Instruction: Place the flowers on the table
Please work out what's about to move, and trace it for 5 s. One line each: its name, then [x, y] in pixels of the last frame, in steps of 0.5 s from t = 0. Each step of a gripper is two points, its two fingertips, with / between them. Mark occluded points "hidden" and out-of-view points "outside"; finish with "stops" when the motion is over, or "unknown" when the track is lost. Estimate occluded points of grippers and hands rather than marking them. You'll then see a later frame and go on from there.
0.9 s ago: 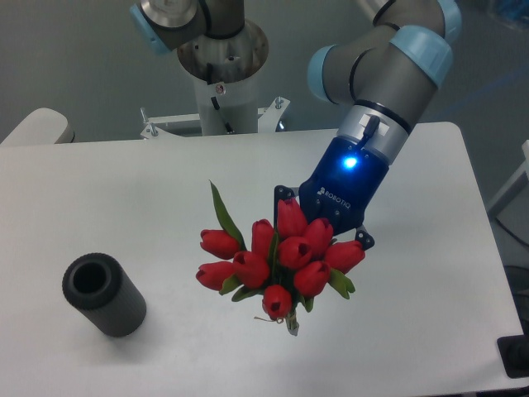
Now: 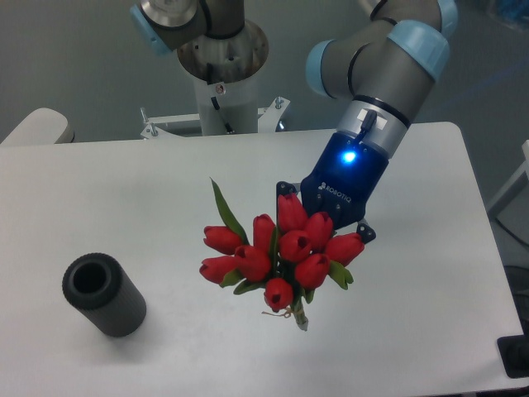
red tulip bouquet: [283, 254] [292, 263] [287, 262] [289, 257] [285, 244] [279, 236] [274, 234] [276, 247] stops
gripper: [295, 283]/[276, 271] [327, 280]/[308, 272] [318, 268]/[303, 260] [321, 255]/[309, 248] [312, 238]/[302, 231] [298, 233]/[289, 224] [289, 231]/[281, 221] [292, 238]/[276, 218] [303, 255]/[279, 226] [282, 284]/[247, 256] [274, 311]/[227, 282]

